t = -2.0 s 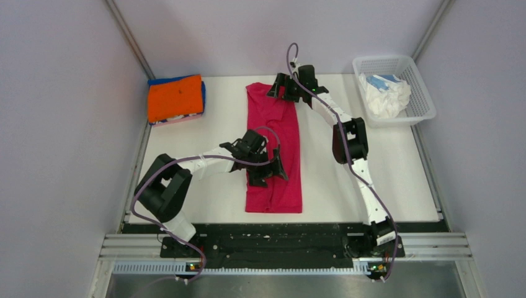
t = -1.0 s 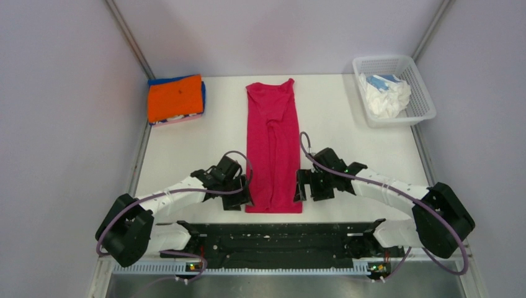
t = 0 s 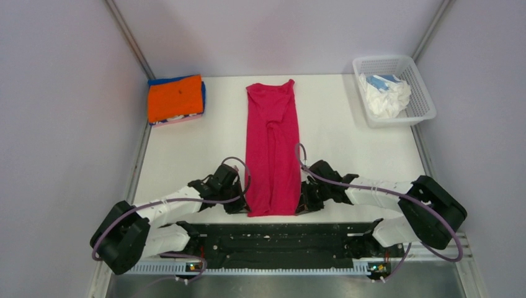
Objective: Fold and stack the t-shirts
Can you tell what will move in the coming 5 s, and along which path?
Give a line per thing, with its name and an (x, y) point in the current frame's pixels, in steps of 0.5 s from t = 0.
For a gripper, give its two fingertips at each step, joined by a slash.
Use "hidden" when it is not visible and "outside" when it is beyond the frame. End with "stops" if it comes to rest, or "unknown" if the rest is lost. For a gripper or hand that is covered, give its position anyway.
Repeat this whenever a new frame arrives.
magenta t-shirt: (273, 150) (273, 147) (273, 138) (273, 131) (273, 128) (273, 127) stops
robot's left gripper: (250, 211)/(250, 211) (254, 201)/(254, 201) (258, 165)/(258, 165) (254, 139)/(254, 139) (250, 133)/(250, 133) (249, 131)/(255, 127) (232, 129)/(249, 117) (229, 171)/(245, 158) (227, 168)/(243, 155) (237, 167)/(247, 158) (248, 158)/(248, 158)
robot's right gripper: (296, 212)/(296, 212) (294, 206)/(294, 206) (290, 171)/(290, 171) (287, 145)/(287, 145) (295, 137)/(295, 137) (295, 132)/(296, 132) (289, 128)/(307, 130) (257, 146)/(272, 142) (244, 121)/(260, 119) (286, 139)/(304, 140) (293, 157)/(309, 159)

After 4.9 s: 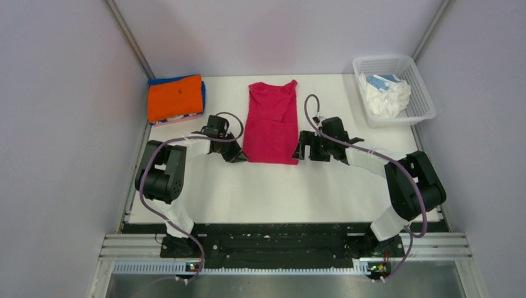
magenta t-shirt: (271, 123) (271, 124) (271, 126) (272, 145) (272, 146) (273, 138) (276, 135) (276, 135) (278, 136) (262, 131) (232, 113)
robot's left gripper: (247, 159)/(248, 158) (247, 157)/(247, 157) (246, 162)/(246, 162) (239, 177)/(239, 177) (242, 139)/(242, 139) (245, 115)/(245, 115) (251, 112)/(255, 110) (244, 124)/(261, 118) (255, 131)/(263, 128) (254, 127)/(254, 127) (215, 105)/(215, 105)
robot's right gripper: (293, 157)/(310, 158) (289, 160)/(297, 161) (291, 164)/(291, 164) (297, 182)/(297, 182) (300, 150)/(300, 150) (300, 125)/(300, 125) (303, 120)/(303, 120) (306, 114)/(321, 121) (322, 114)/(339, 122) (332, 118)/(351, 124) (344, 122)/(366, 128)

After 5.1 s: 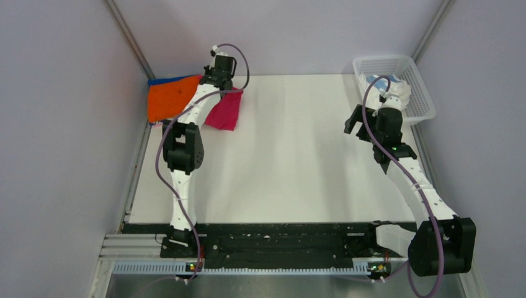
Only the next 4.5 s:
magenta t-shirt: (223, 108) (207, 93) (203, 82) (199, 79) (196, 77) (192, 80) (179, 96) stops
robot's left gripper: (203, 89)/(203, 89) (197, 73)/(197, 73) (192, 64)/(192, 64) (181, 64)/(181, 64) (182, 60)/(182, 60) (171, 64)/(171, 64) (145, 90)/(162, 84) (153, 90)/(171, 80) (210, 100)/(229, 95) (226, 149)/(245, 143)
robot's right gripper: (348, 122)/(371, 128) (351, 122)/(374, 129) (352, 123)/(376, 130) (352, 125)/(375, 132) (350, 125)/(374, 132) (349, 127)/(372, 134) (349, 124)/(373, 130) (347, 123)/(370, 130) (342, 130)/(364, 137) (340, 153)/(361, 161)

